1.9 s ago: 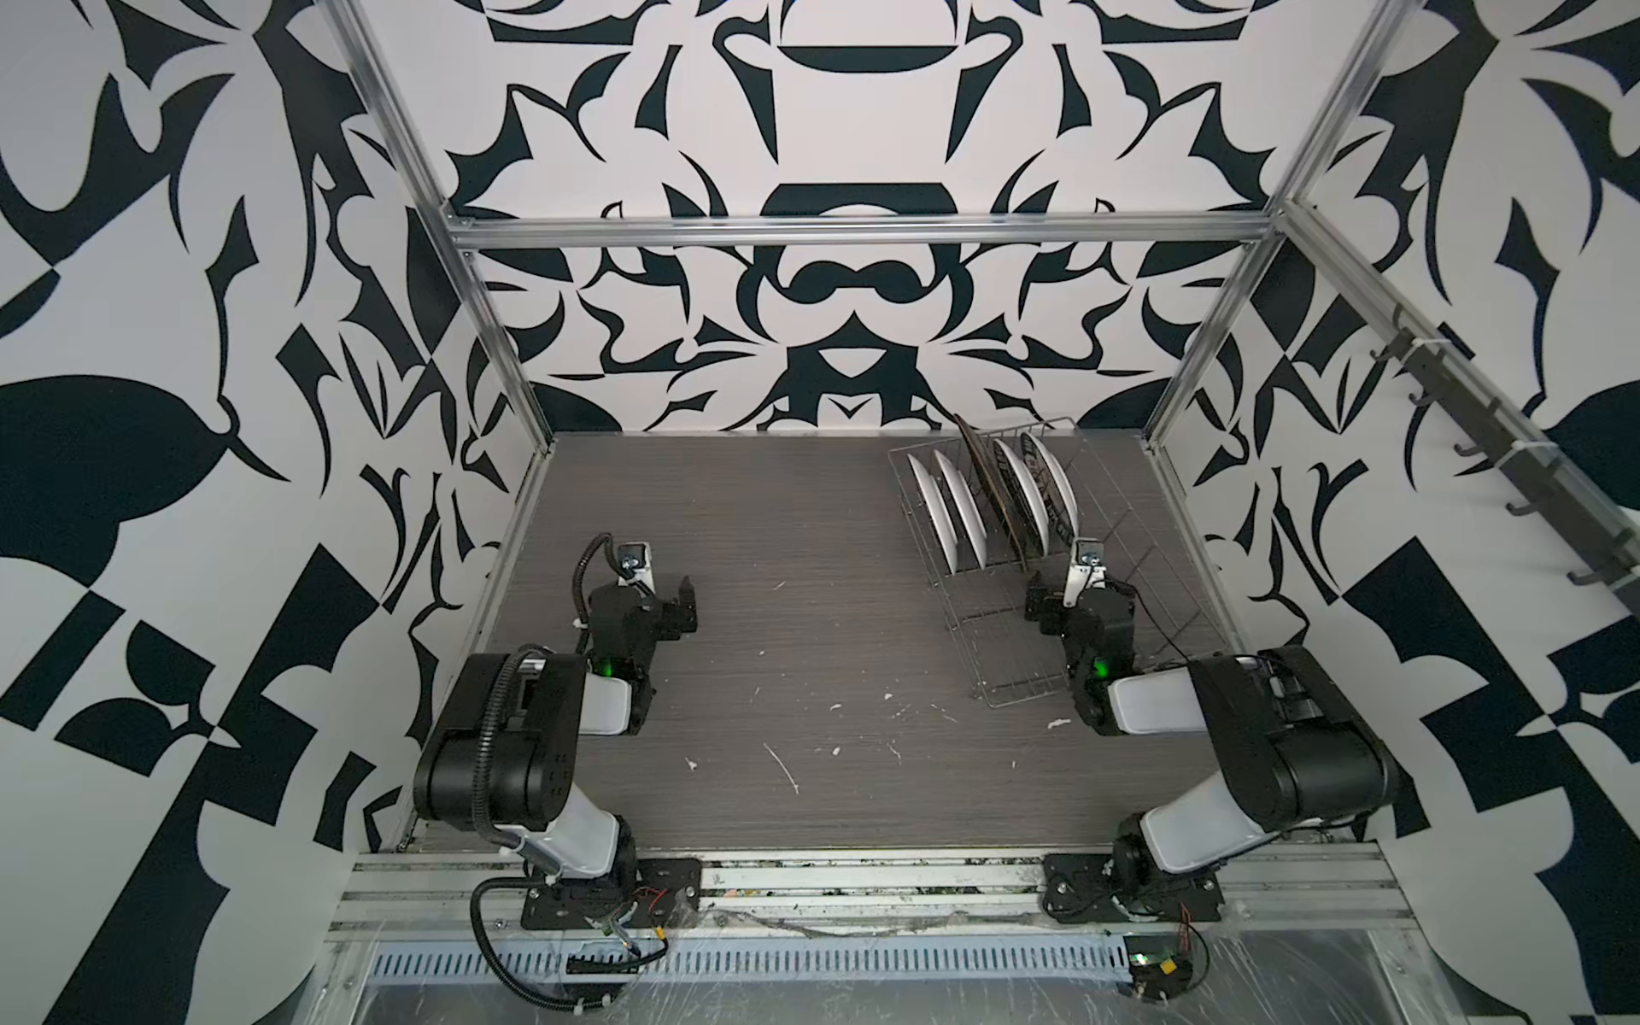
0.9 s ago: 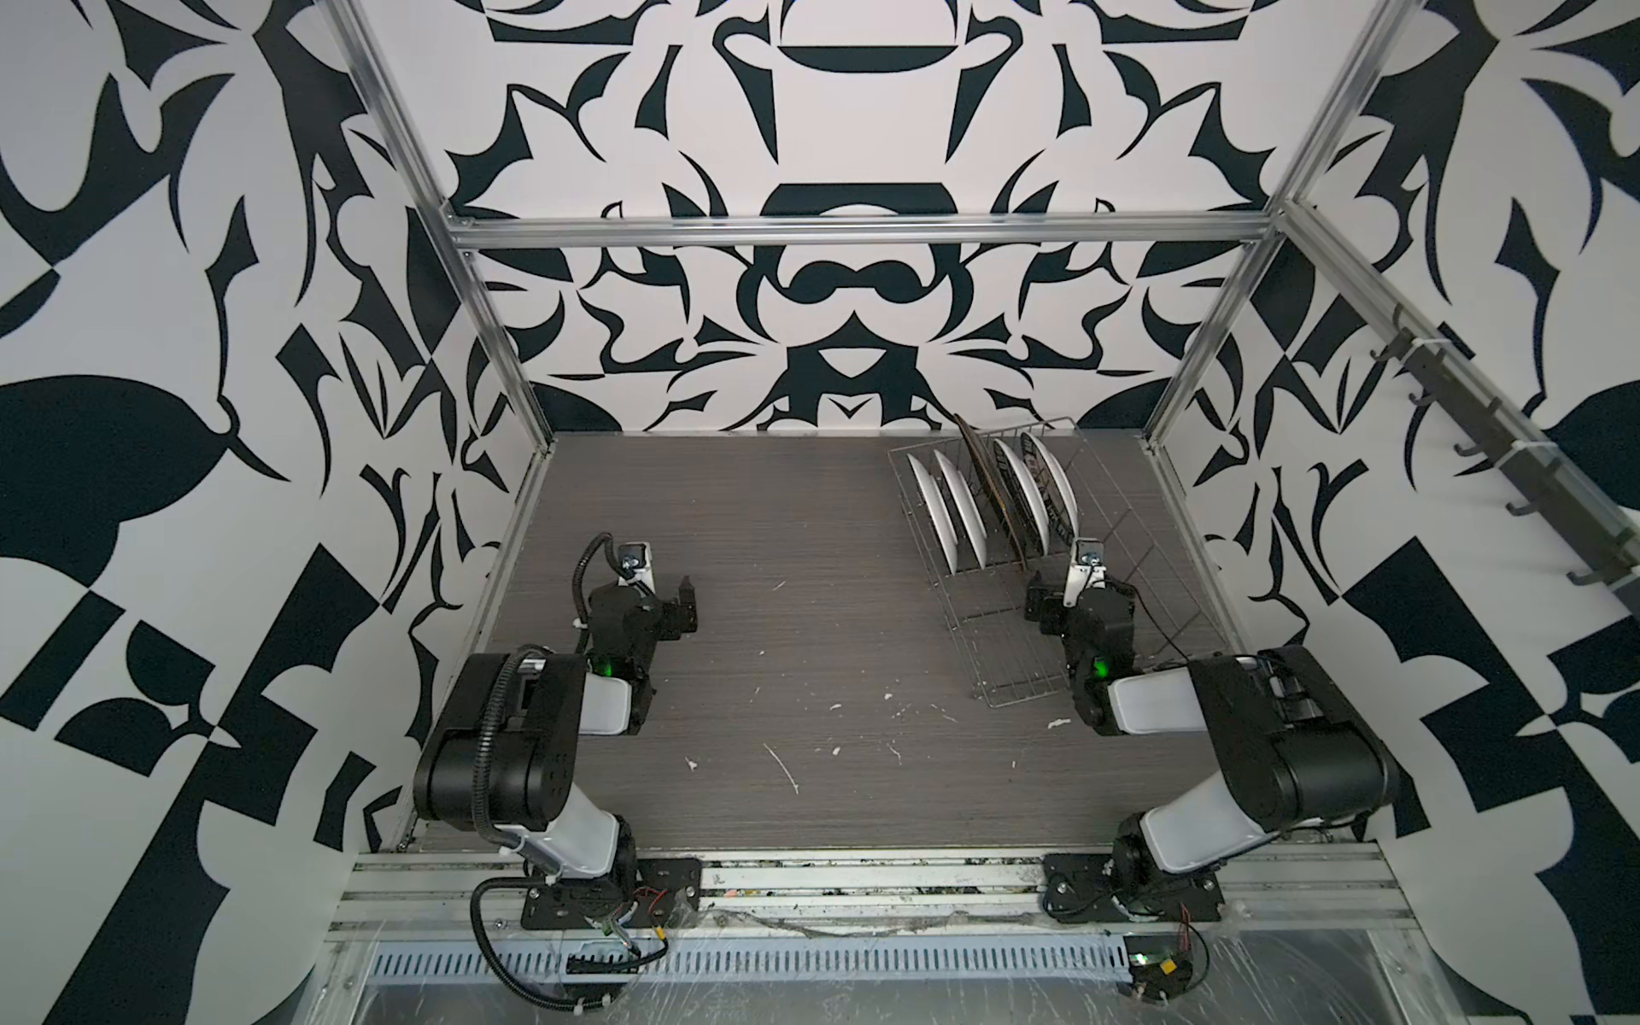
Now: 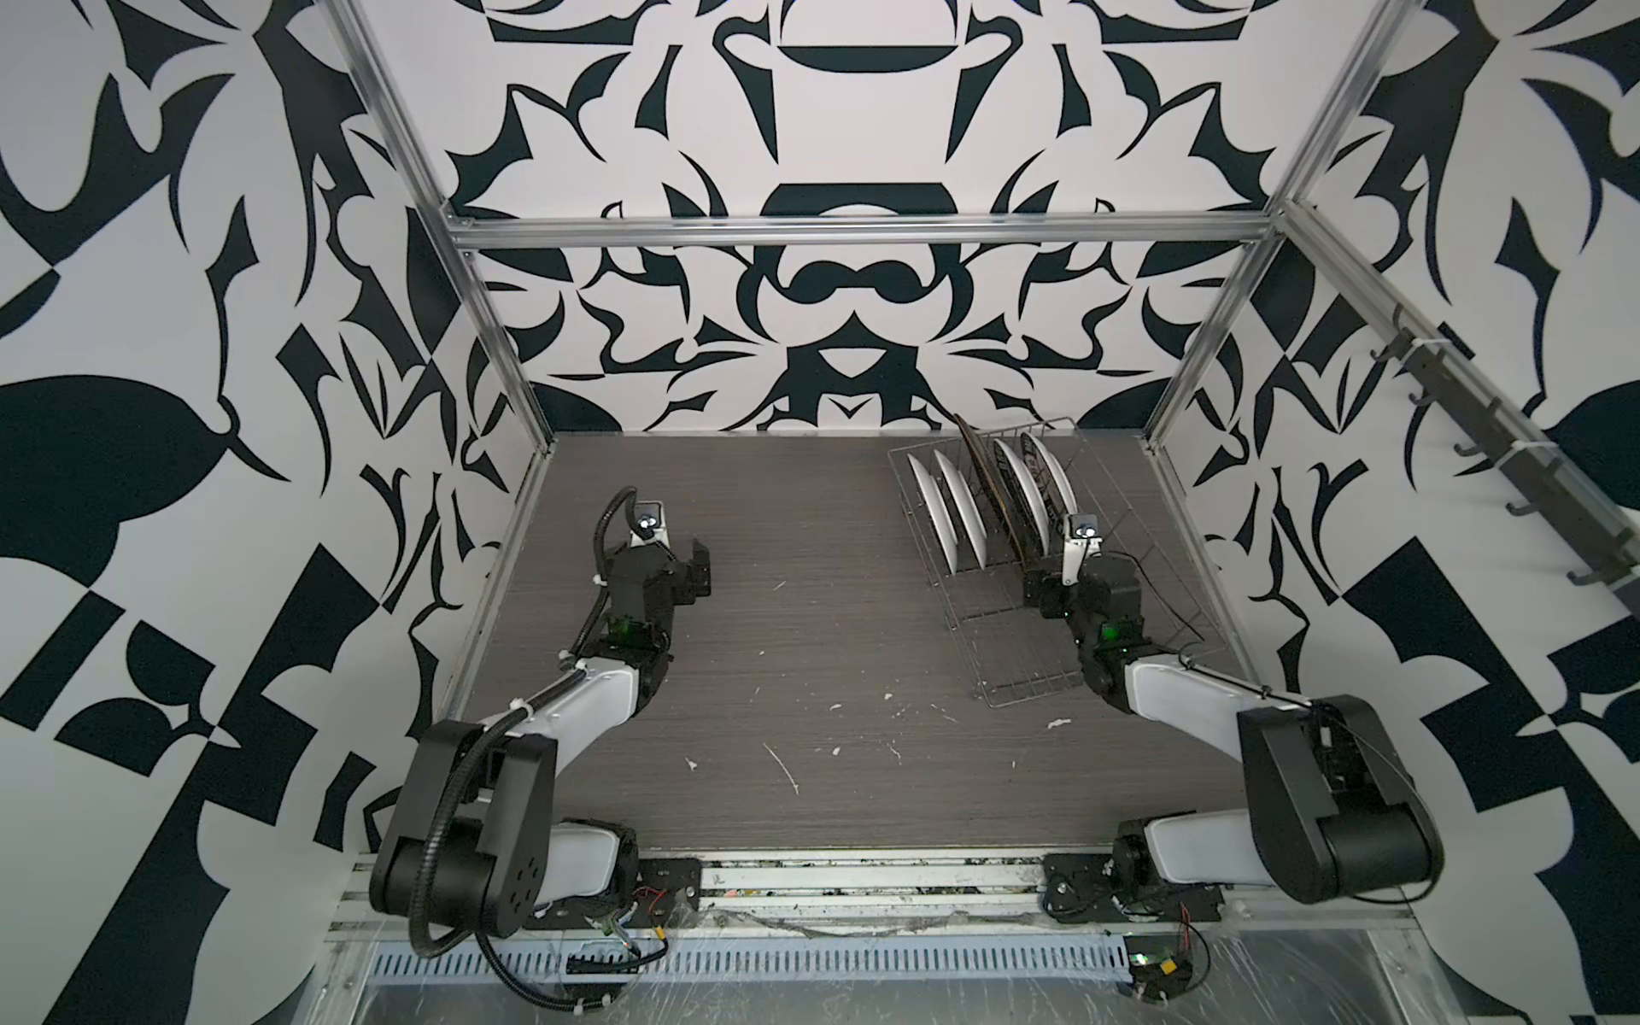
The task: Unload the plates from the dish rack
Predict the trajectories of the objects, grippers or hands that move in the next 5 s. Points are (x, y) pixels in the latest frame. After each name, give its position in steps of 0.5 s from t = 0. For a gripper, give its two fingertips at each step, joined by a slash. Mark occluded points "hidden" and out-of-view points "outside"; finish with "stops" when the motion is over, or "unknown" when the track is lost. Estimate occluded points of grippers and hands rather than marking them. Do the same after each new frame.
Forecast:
robot's left gripper: (628, 545)/(695, 542) (664, 567)/(732, 562) (694, 595)/(757, 588) (704, 606)/(764, 597) (708, 604)/(768, 593) stops
robot's right gripper: (1032, 562)/(1098, 559) (1014, 541)/(1080, 528) (976, 504)/(1042, 487) (979, 501)/(1024, 488) (986, 504)/(1017, 493) (999, 498)/(1020, 491) stops

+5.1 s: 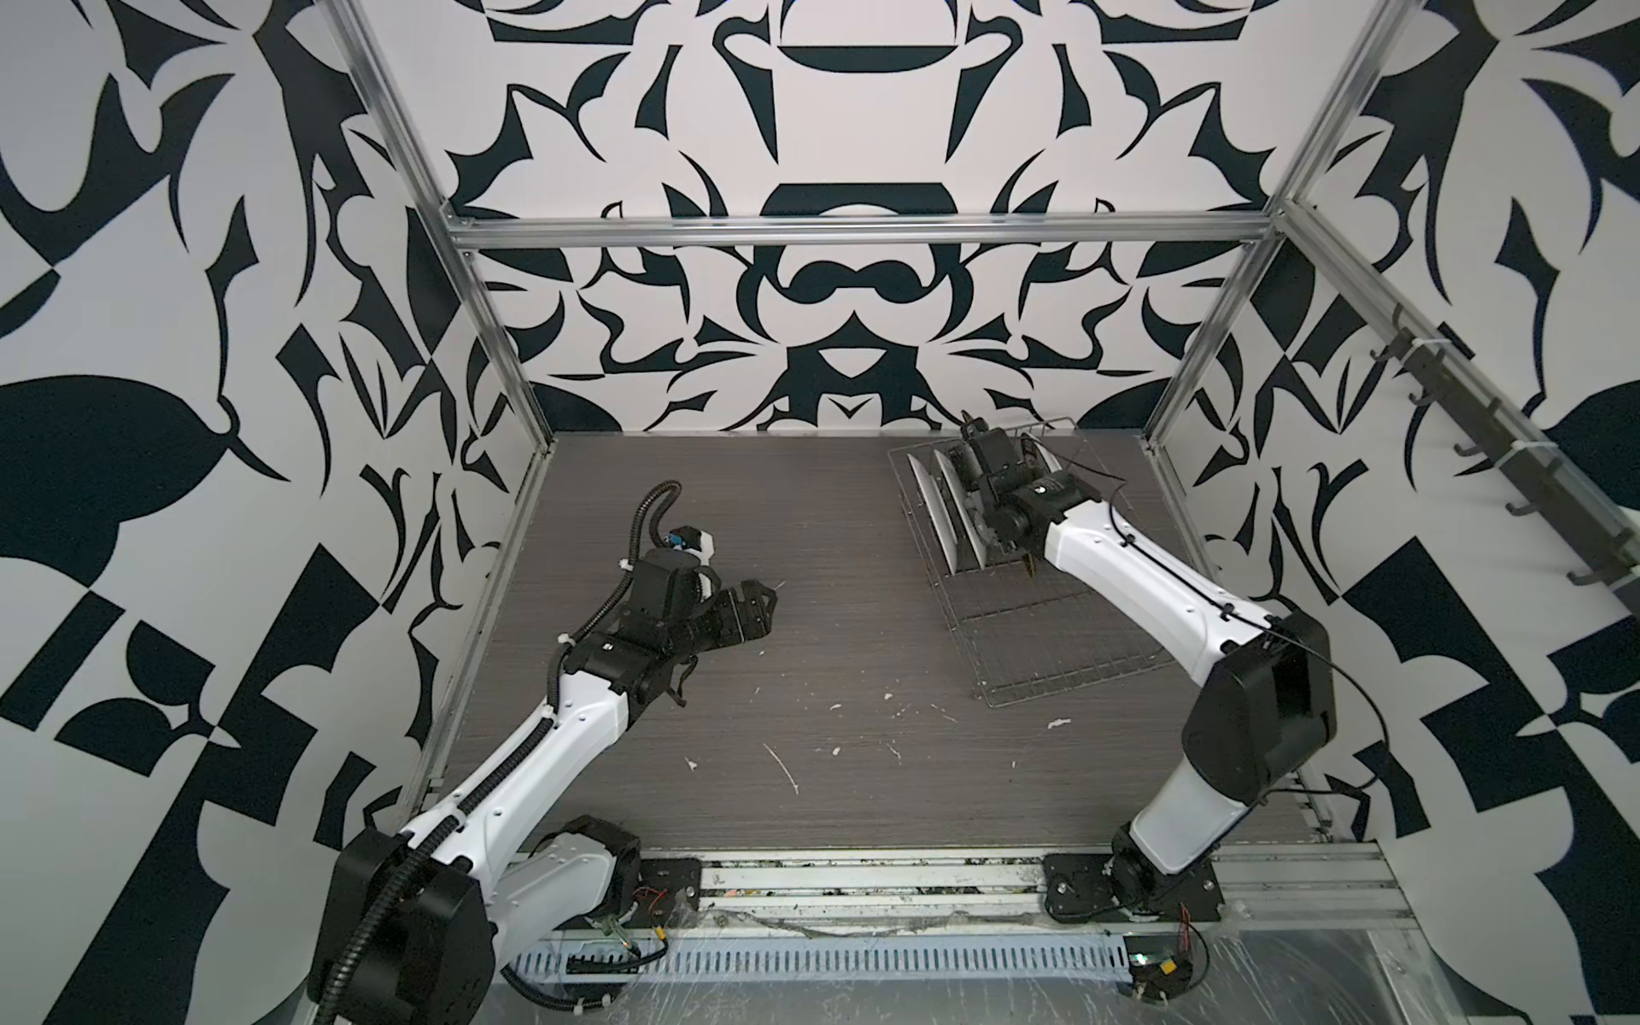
black square plate: (997, 492) (994, 484) (989, 474) (1002, 463) (974, 477) (891, 514) (839, 532) (835, 538) (828, 521) (816, 521) (801, 530)
robot's left gripper: (719, 611)/(775, 598) (719, 611)/(774, 594) (727, 607)/(781, 588) (748, 600)/(793, 576) (754, 593)/(795, 567) (736, 583)/(769, 553) (724, 579)/(753, 548) (726, 577)/(752, 544) (736, 572)/(756, 538) (745, 559)/(757, 529) (750, 551)/(756, 533)
robot's right gripper: (1012, 498)/(1020, 495) (1009, 487)/(1017, 483) (1004, 478)/(1013, 473) (1037, 464)/(1048, 461) (1031, 470)/(1043, 469) (925, 510)/(934, 510) (889, 528)/(894, 532) (889, 544)/(893, 549) (885, 532)/(887, 537) (866, 539)/(867, 545) (857, 542)/(858, 547)

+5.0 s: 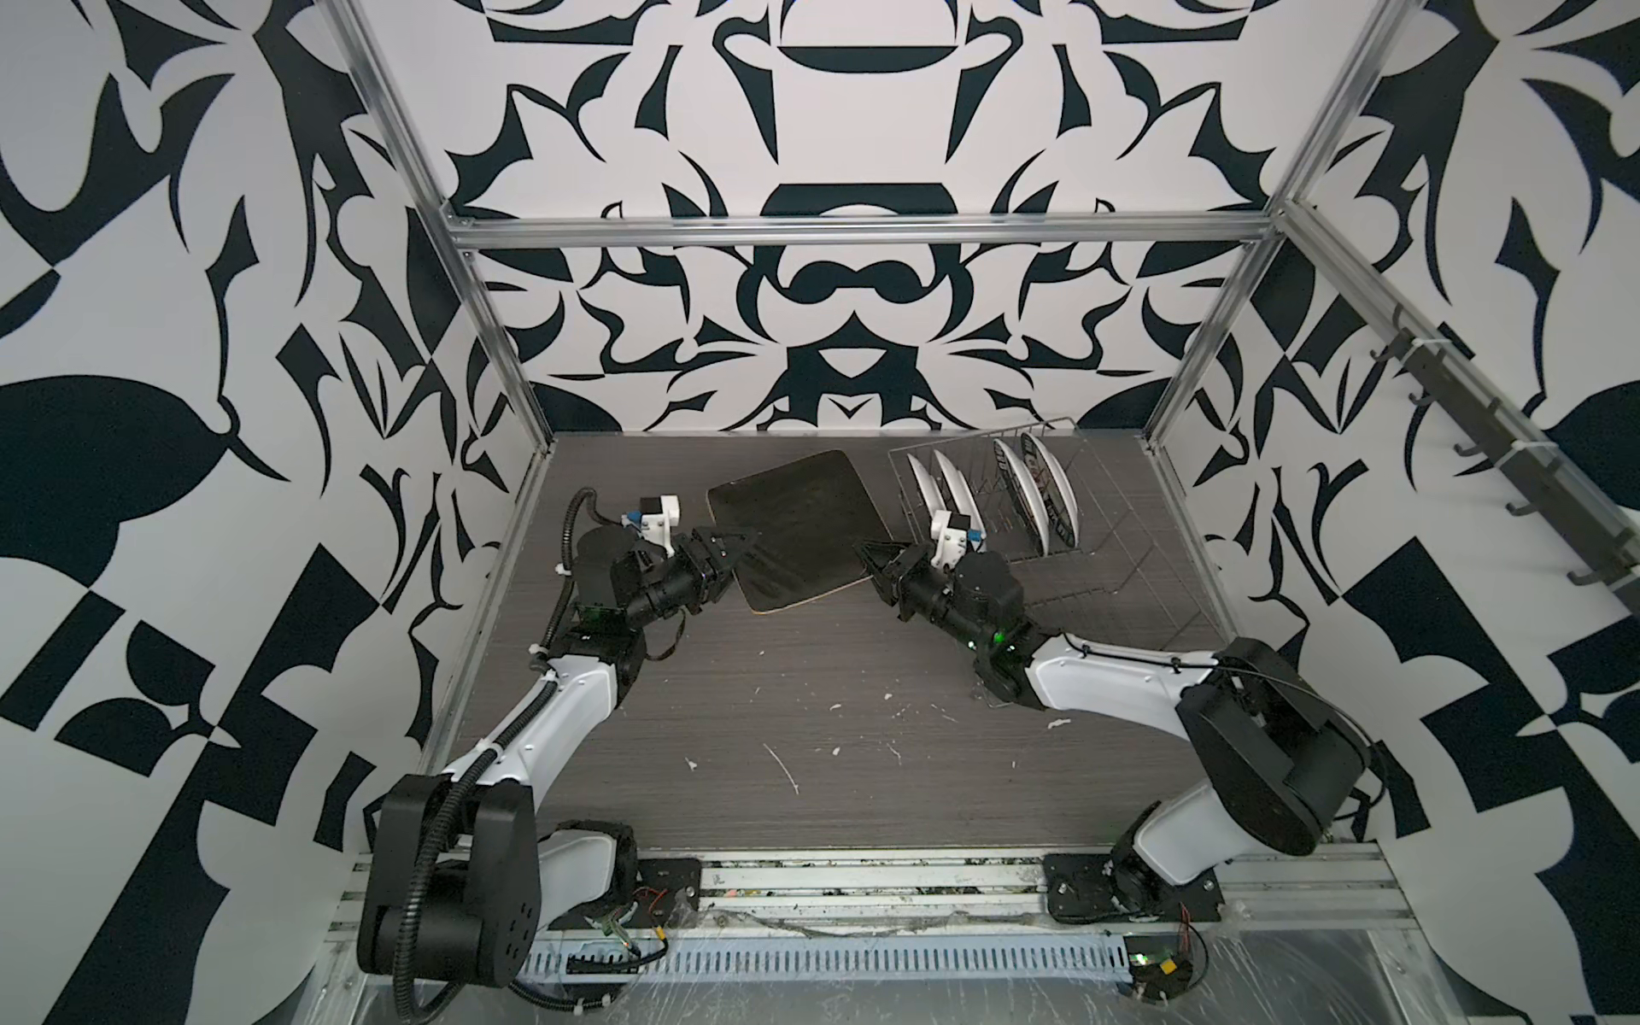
black square plate: (799, 530) (791, 533) (784, 533) (782, 533) (782, 535) (781, 541) (769, 537) (738, 523) (699, 530) (659, 526) (626, 535)
robot's left gripper: (750, 551)/(756, 533) (750, 549)/(756, 532) (751, 547)/(754, 536) (751, 546)/(753, 540) (751, 548)/(753, 542) (751, 552)/(752, 546) (734, 548)/(736, 541) (707, 537)/(708, 529) (676, 554)/(676, 547) (644, 549)/(644, 542) (615, 562)/(615, 554)
robot's right gripper: (856, 542)/(858, 547) (850, 542)/(851, 548) (843, 544)/(843, 549) (842, 543)/(842, 548) (840, 537)/(842, 552) (839, 524)/(841, 556) (848, 516)/(849, 550) (863, 503)/(862, 539) (860, 490)/(864, 527) stops

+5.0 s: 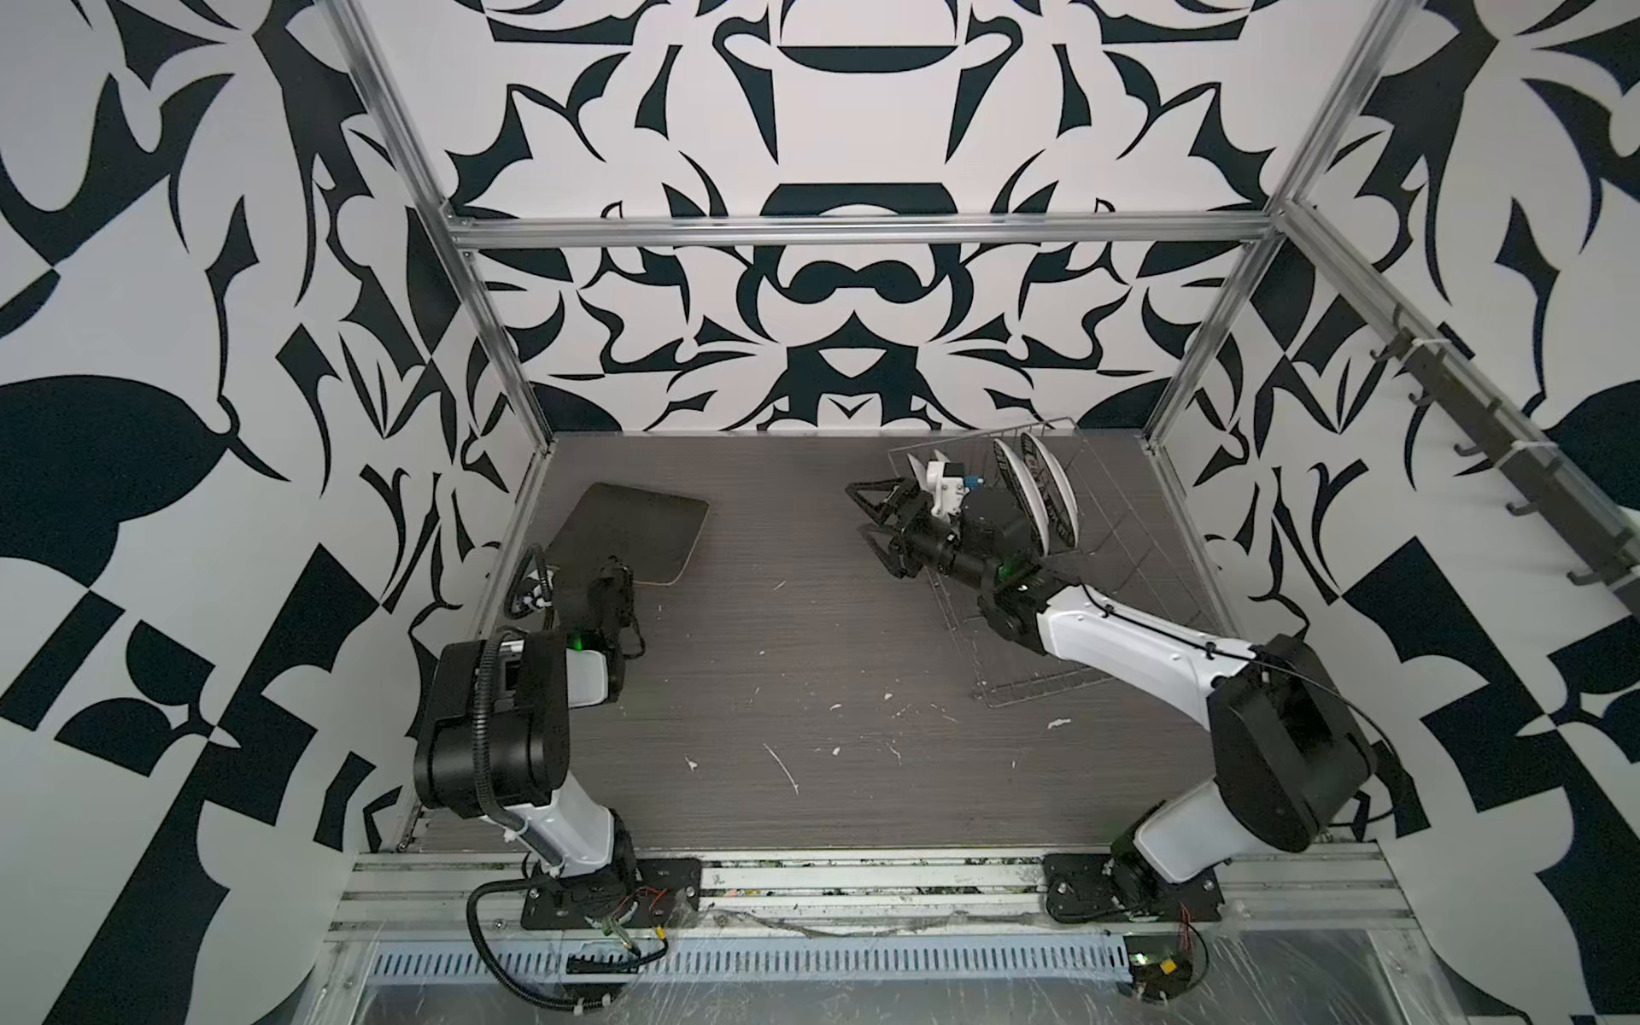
black square plate: (628, 533) (605, 556) (598, 565) (594, 564) (595, 566) stops
robot's left gripper: (616, 560)/(616, 552) (596, 584)/(596, 576) (587, 592)/(587, 584) (583, 594)/(582, 585) (585, 597)/(579, 561) (590, 612)/(584, 567) (590, 619)/(585, 565) (587, 636)/(588, 575) (576, 634)/(581, 571) (610, 621)/(638, 569) (650, 625)/(689, 583)
robot's right gripper: (849, 489)/(860, 526) (845, 491)/(858, 528) (847, 497)/(861, 535) (847, 500)/(862, 537) (853, 496)/(867, 533) (854, 502)/(868, 538) (857, 505)/(871, 542) (869, 514)/(883, 550) (912, 532)/(937, 561) (990, 528)/(1050, 536) (1041, 536)/(1098, 530)

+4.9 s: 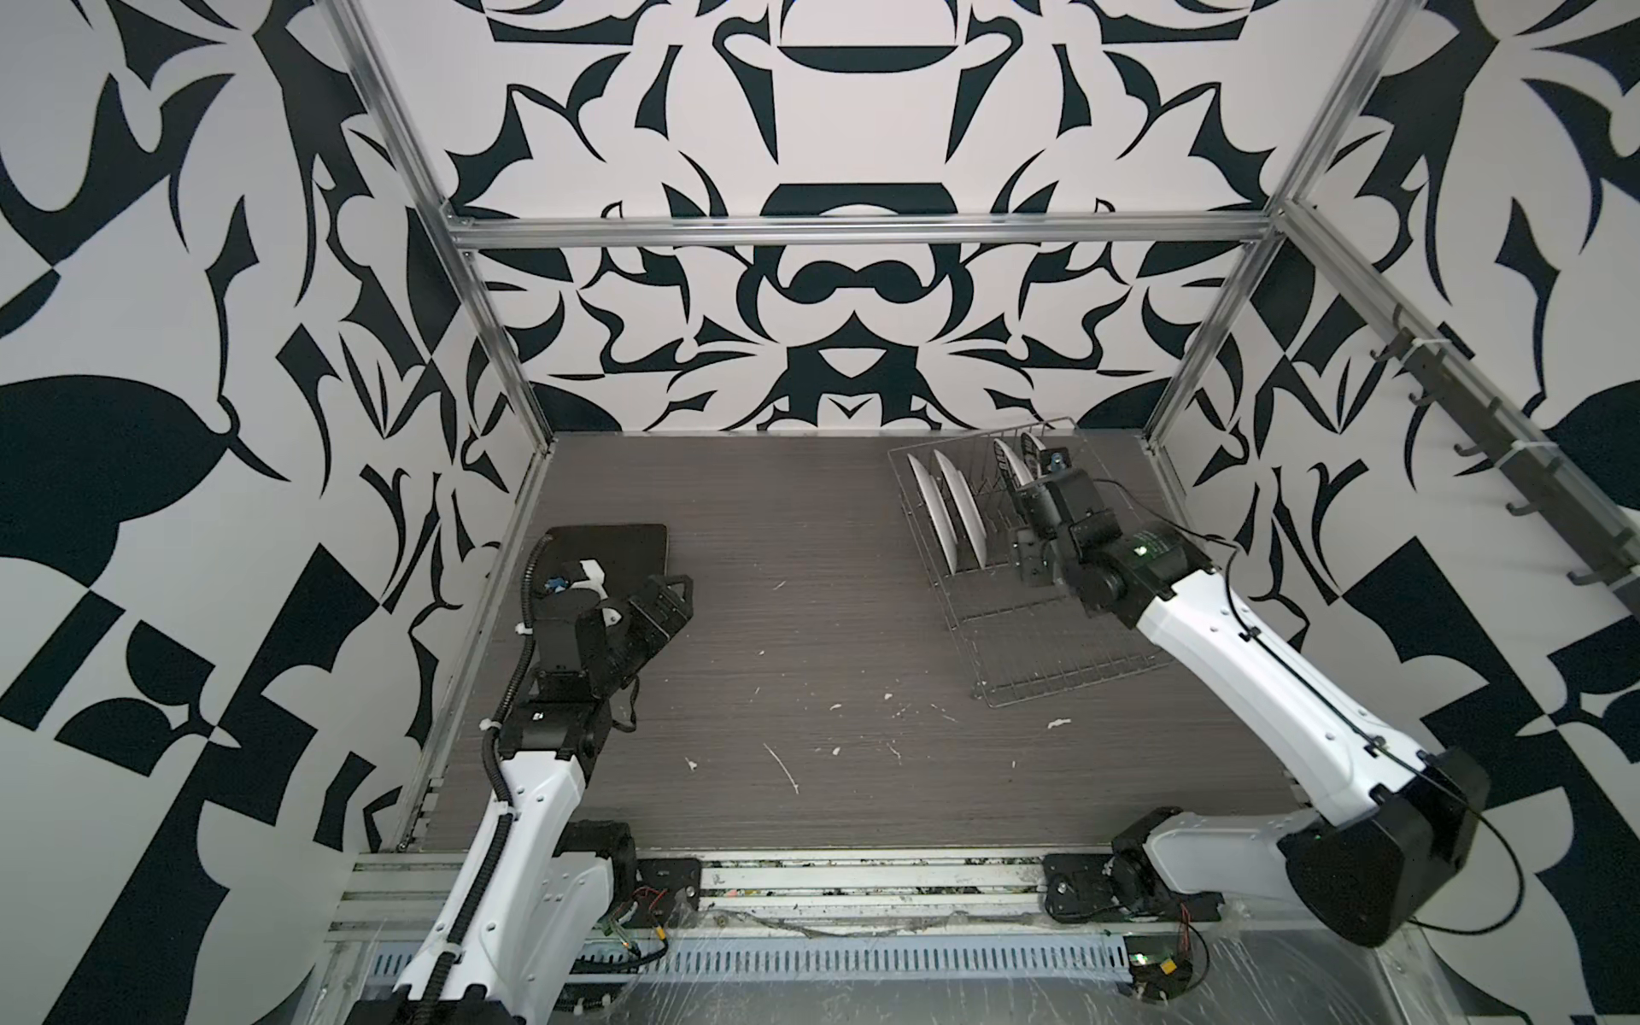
round white plate with teal rim: (1020, 497) (1020, 497) (1020, 497) (1020, 497) (1020, 497) (1020, 497) (1020, 497) (1022, 493) (1027, 478) (1023, 456) (1022, 442)
robot's right gripper: (1027, 545)/(1087, 538) (1016, 508)/(1060, 499) (1006, 487)/(1036, 478) (1016, 486)/(1041, 476) (1025, 493)/(1043, 486) (1031, 494)/(1040, 490) (1033, 493)/(1039, 491) (1034, 491)/(1039, 488) (1043, 471)/(1048, 469) (1033, 451)/(1039, 448) (1053, 446)/(1061, 445)

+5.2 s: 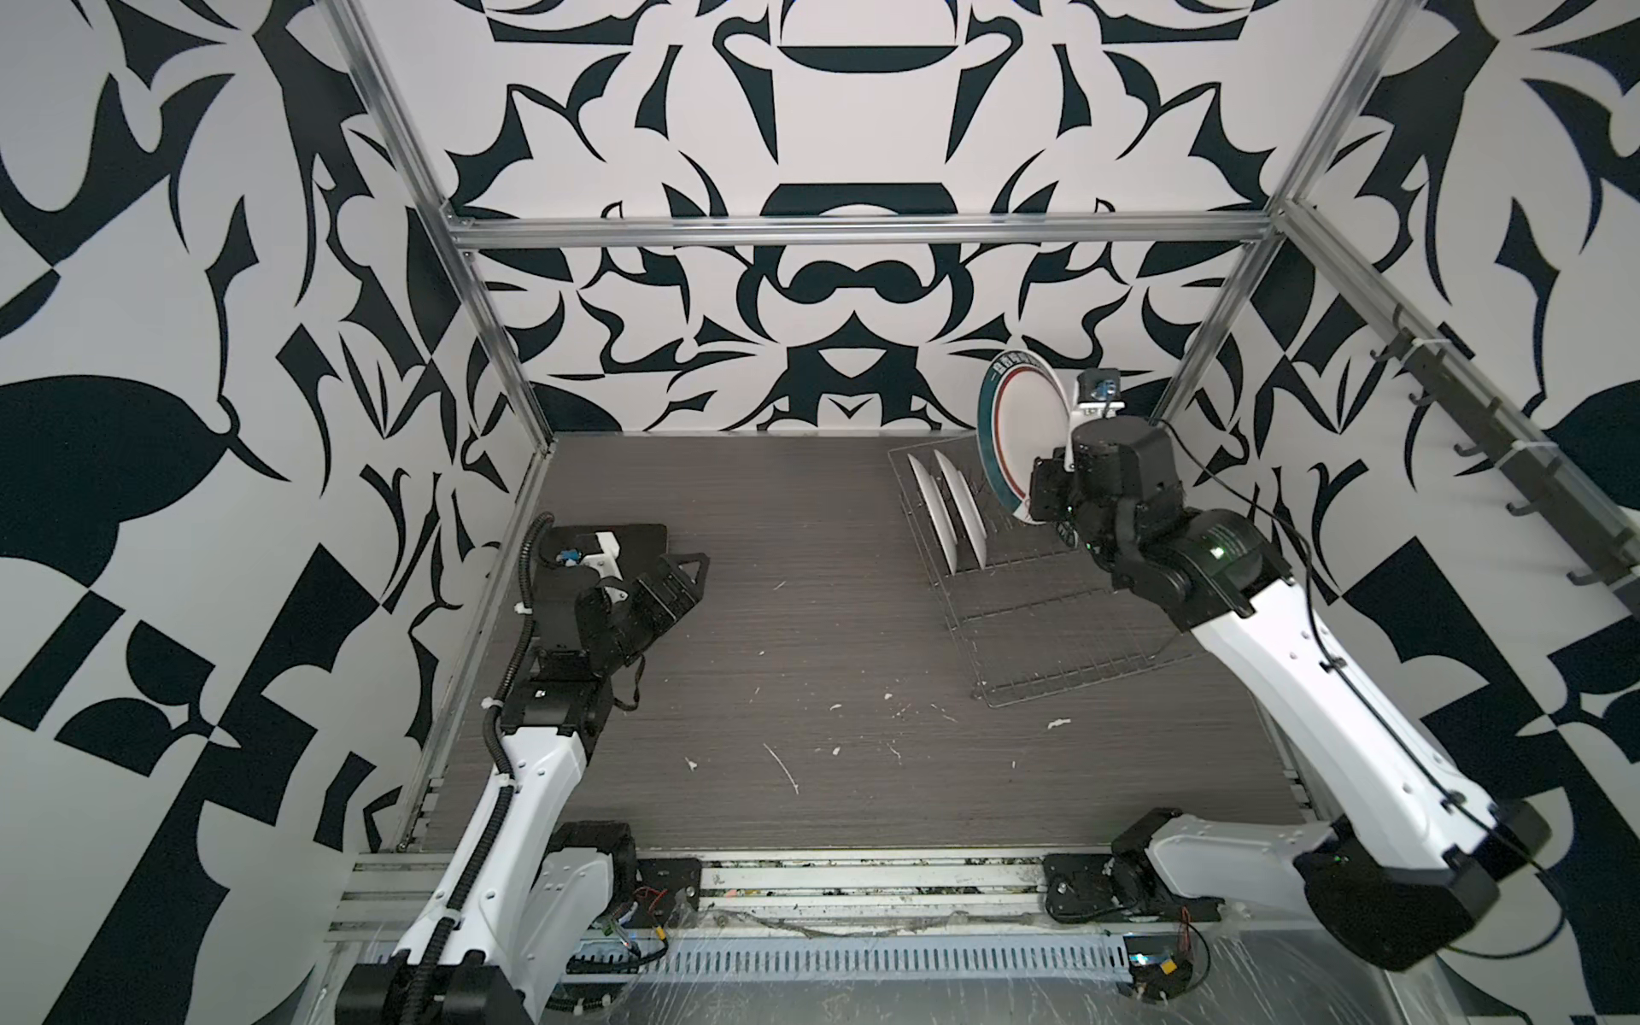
round white plate with teal rim: (1022, 438) (899, 489) (823, 512) (810, 523) (798, 531) (792, 538) (790, 540) (759, 536) (733, 541) (736, 560) (738, 579)
robot's left gripper: (669, 595)/(706, 559) (705, 584)/(733, 550) (725, 581)/(749, 548) (739, 567)/(750, 547) (742, 562)/(750, 547) (745, 555)/(747, 550) (744, 556)/(746, 553) (712, 555)/(712, 552) (688, 561)/(690, 558) (691, 578)/(692, 575) (703, 599)/(705, 596)
robot's right gripper: (1054, 454)/(1062, 453) (928, 508)/(933, 509) (849, 529)/(853, 531) (836, 540)/(839, 542) (831, 548)/(835, 550) (826, 555)/(830, 557) (816, 547)/(836, 561) (824, 525)/(858, 549) (842, 526)/(879, 549) (872, 537)/(920, 553) (908, 533)/(967, 543)

